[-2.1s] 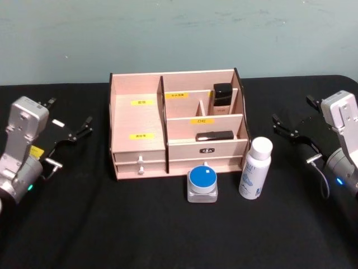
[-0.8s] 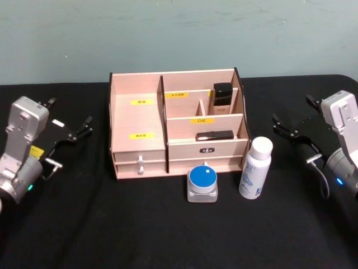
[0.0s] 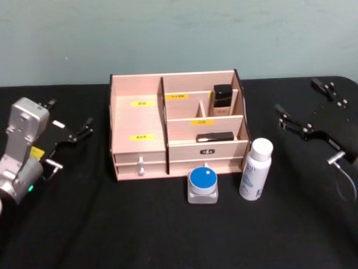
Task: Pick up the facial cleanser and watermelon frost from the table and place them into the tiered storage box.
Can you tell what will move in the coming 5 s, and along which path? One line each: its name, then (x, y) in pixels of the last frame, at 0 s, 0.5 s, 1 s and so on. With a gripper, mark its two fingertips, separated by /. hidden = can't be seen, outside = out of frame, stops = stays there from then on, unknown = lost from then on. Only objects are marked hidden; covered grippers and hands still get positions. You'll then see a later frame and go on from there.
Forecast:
white bottle with blue print: (255, 169) (255, 169) (255, 169) (255, 169) (255, 169) (255, 169) (255, 169) (255, 168) (255, 165) (247, 150) (226, 123)
robot's right gripper: (278, 107)/(313, 82) (265, 144)/(296, 116) (256, 174)/(282, 149) (251, 171)/(276, 147) (242, 168)/(267, 145) (235, 167)/(259, 143) (237, 165)/(257, 145) (240, 161)/(254, 147) (240, 161)/(254, 147) (233, 147)/(247, 131) (205, 114)/(219, 96)

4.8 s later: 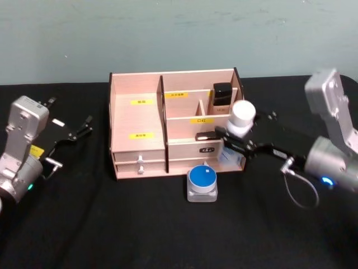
white bottle with blue print: (236, 133) (212, 108) (196, 90) (192, 85) (189, 83) (189, 84) (189, 88) (186, 99) (185, 101) (187, 102) (189, 102)
robot's right gripper: (219, 129)/(233, 111) (188, 97)/(202, 79) (178, 81)/(192, 65) (175, 78)/(189, 62) (172, 78)/(186, 63) (173, 79)/(186, 63) (174, 84)/(187, 69) (171, 96)/(184, 81) (171, 99)/(183, 85) (169, 100)/(188, 77) (174, 94)/(195, 68)

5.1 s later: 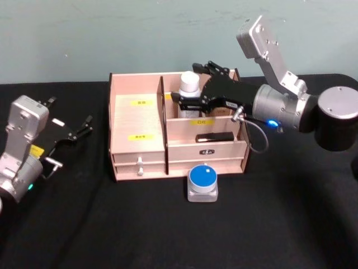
robot's right gripper: (175, 97)/(196, 69) (179, 132)/(201, 102) (189, 186)/(213, 159) (202, 192)/(227, 167) (197, 193)/(222, 169) (193, 194)/(217, 170) (188, 195)/(211, 170) (188, 194)/(212, 169) (188, 195)/(211, 170) (190, 192)/(208, 172) (191, 191)/(208, 173)

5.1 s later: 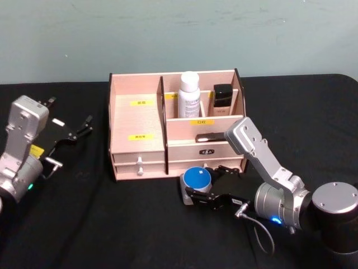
clear jar with blue lid: (196, 186) (187, 182) (170, 166) (149, 142) (137, 122) (137, 114) (136, 115) (136, 118) stops
robot's right gripper: (191, 191)/(208, 173) (186, 187)/(203, 168) (158, 176)/(174, 153) (132, 145)/(148, 123) (132, 124)/(148, 104) (132, 119)/(148, 100) (131, 121)/(147, 103) (132, 124)/(147, 105) (130, 119)/(153, 93) (131, 103)/(156, 74) (186, 68)/(220, 38)

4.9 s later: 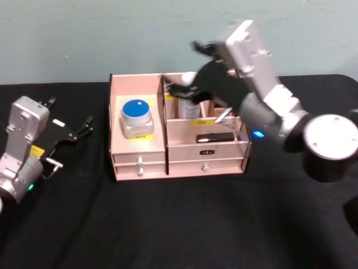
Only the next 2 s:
robot's right gripper: (165, 77)/(195, 46) (254, 63)/(293, 42) (280, 91)/(318, 77) (277, 100)/(313, 86) (278, 99)/(314, 85)

